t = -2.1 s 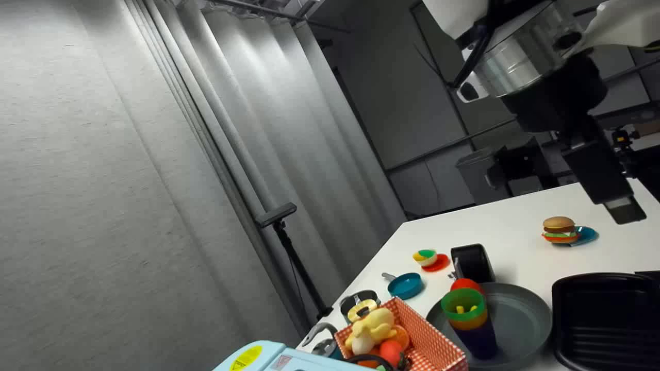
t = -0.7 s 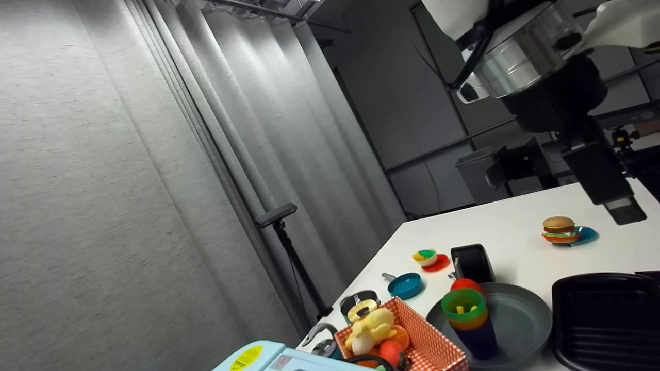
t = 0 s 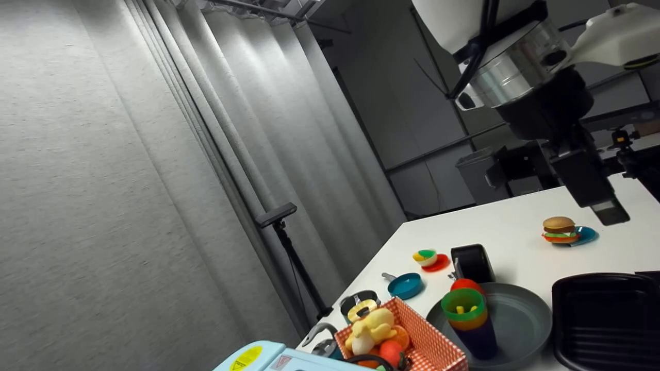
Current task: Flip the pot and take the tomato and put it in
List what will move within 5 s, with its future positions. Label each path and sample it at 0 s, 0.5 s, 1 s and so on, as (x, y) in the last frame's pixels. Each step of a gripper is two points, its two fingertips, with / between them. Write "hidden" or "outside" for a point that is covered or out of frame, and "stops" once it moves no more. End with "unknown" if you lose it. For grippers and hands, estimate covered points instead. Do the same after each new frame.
gripper: (598, 176)/(614, 217) (552, 187)/(552, 221) (523, 195)/(514, 224) (518, 197)/(508, 226) (521, 207)/(511, 237) (505, 221)/(491, 250) (488, 223)/(468, 249) (474, 227)/(451, 251) (472, 226)/(447, 251) stops

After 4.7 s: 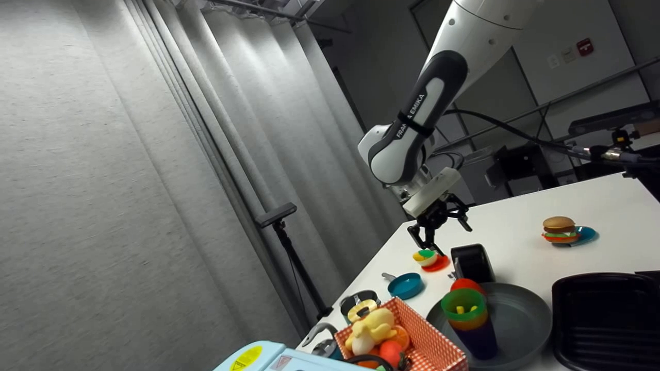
gripper: (469, 230)/(445, 253) (469, 231)/(445, 254) (467, 229)/(442, 252) (467, 230)/(442, 252) (468, 230)/(443, 253) (457, 233)/(433, 254) (458, 234)/(434, 255) (466, 238)/(444, 259) (469, 236)/(446, 258) (472, 236)/(451, 257) (469, 242)/(459, 252)

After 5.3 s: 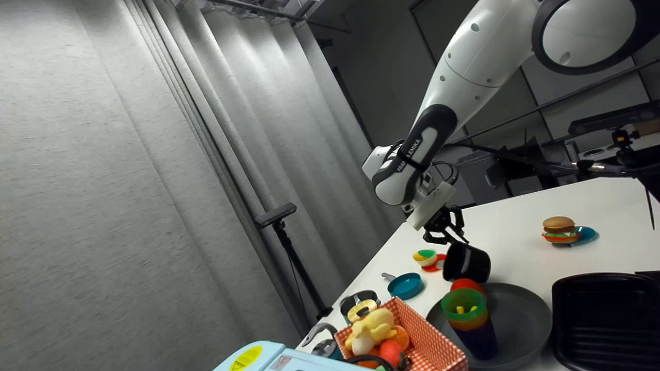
gripper: (468, 241)/(464, 245) (477, 241)/(477, 242) (483, 241)/(481, 242) (493, 236)/(479, 251) (487, 216)/(462, 236) (479, 207)/(452, 225) (475, 221)/(448, 242) (473, 241)/(445, 262) (462, 258)/(436, 277) (460, 264)/(433, 284) (459, 264)/(432, 284)

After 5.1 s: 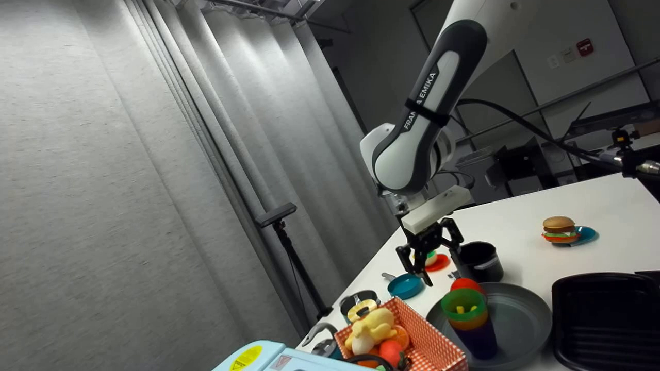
red plush tomato: (466, 292) (466, 292) (466, 292) (466, 292) (466, 292) (466, 290) (466, 288) (465, 284) (460, 270) (454, 255) (452, 247)
gripper: (459, 264)/(432, 284) (462, 263)/(433, 285) (462, 266)/(432, 287) (463, 267)/(434, 286) (473, 269)/(445, 289) (472, 275)/(445, 294) (470, 284)/(457, 293) (463, 274)/(459, 277) (454, 241)/(449, 243) stops

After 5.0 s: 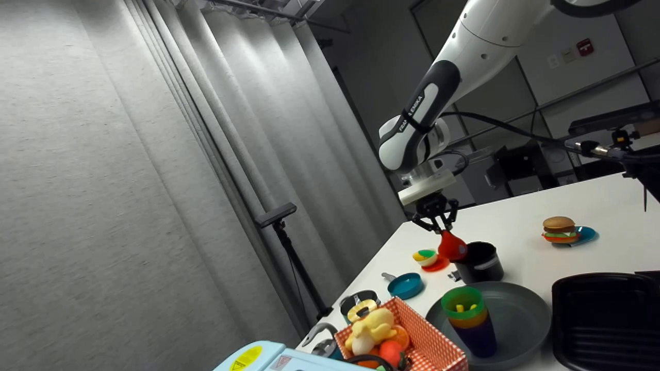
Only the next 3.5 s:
red plush tomato: (452, 247) (452, 239) (458, 238) (468, 254) (474, 263) stops
gripper: (453, 237)/(448, 239) (453, 230)/(448, 232) (459, 229)/(454, 230) (471, 224)/(449, 232) (470, 214)/(440, 225) (469, 203)/(438, 216) (480, 202)/(448, 217) (496, 203)/(463, 220)

